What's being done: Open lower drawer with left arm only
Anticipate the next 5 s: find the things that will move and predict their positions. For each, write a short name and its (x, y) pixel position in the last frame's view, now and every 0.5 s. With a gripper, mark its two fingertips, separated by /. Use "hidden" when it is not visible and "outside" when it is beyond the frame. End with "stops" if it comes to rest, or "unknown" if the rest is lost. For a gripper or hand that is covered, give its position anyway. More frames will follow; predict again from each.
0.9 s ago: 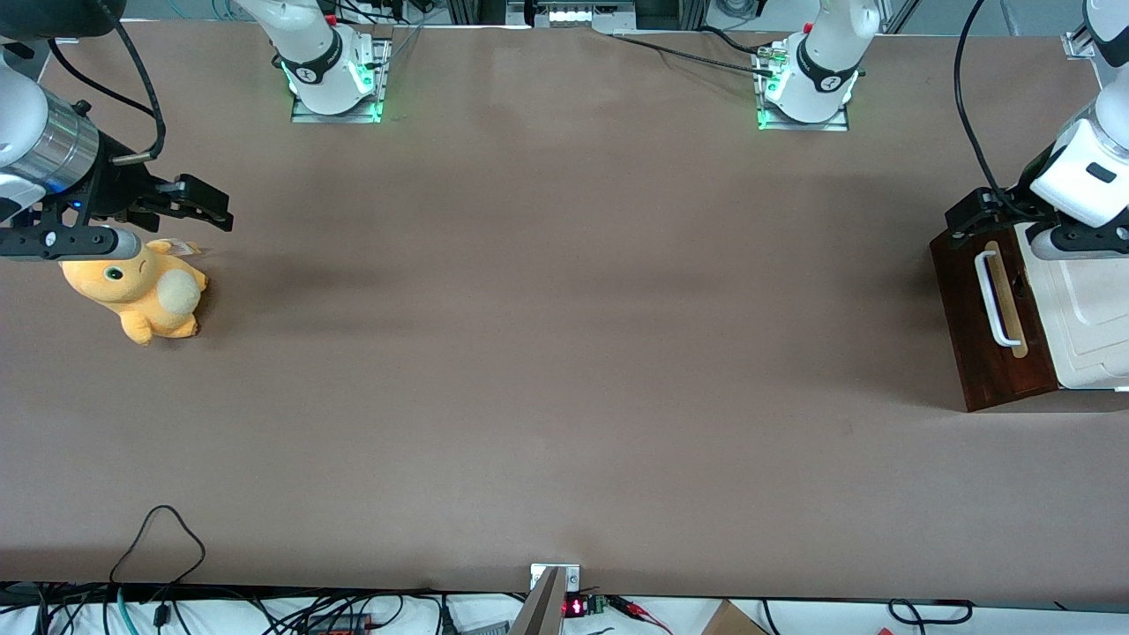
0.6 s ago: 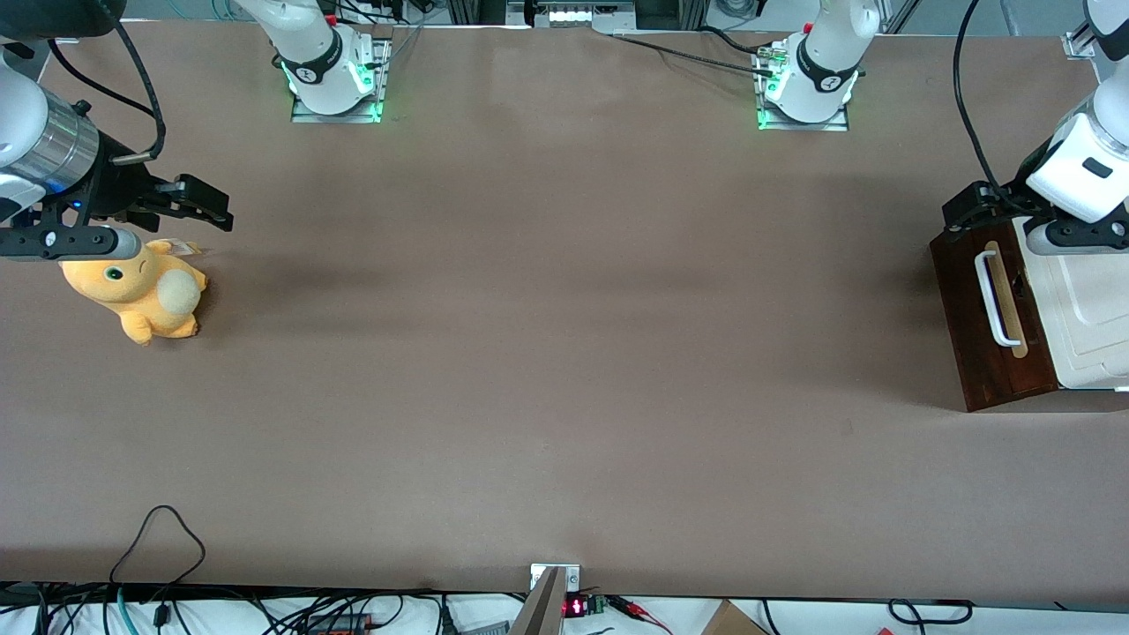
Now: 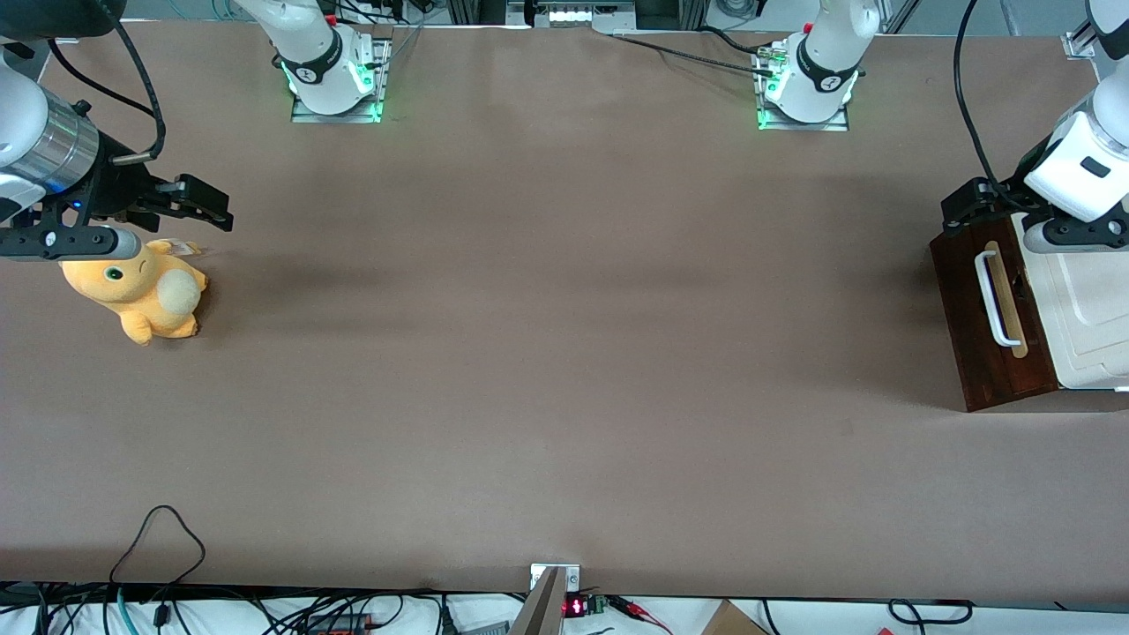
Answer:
gripper: (947, 231)/(1021, 229) (942, 227)/(1016, 227) (922, 236)/(1001, 230) (905, 252)/(969, 234) (910, 261)/(960, 247) (952, 275)/(999, 264) (967, 282)/(1010, 273) (978, 290)/(1016, 283) (987, 292)/(1014, 288) (991, 293)/(1009, 290) (993, 295)/(1004, 293)

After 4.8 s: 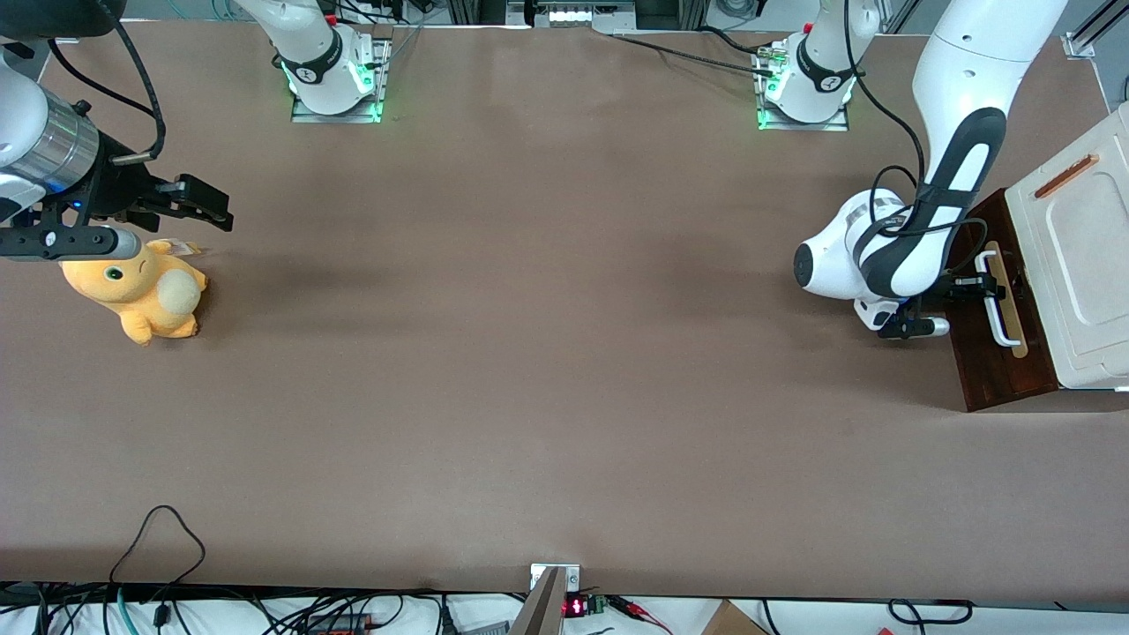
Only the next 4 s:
wooden lower drawer with white handle: (1051, 298) (1049, 298) (1018, 299) (989, 300) (972, 302) stops
gripper: (991, 295)/(1005, 292) (993, 295)/(1003, 293) (971, 298)/(981, 296) (924, 302)/(934, 300) (904, 304)/(920, 302) (869, 301)/(919, 289) (880, 287)/(948, 277) (955, 249)/(1027, 251) (955, 223)/(1031, 226)

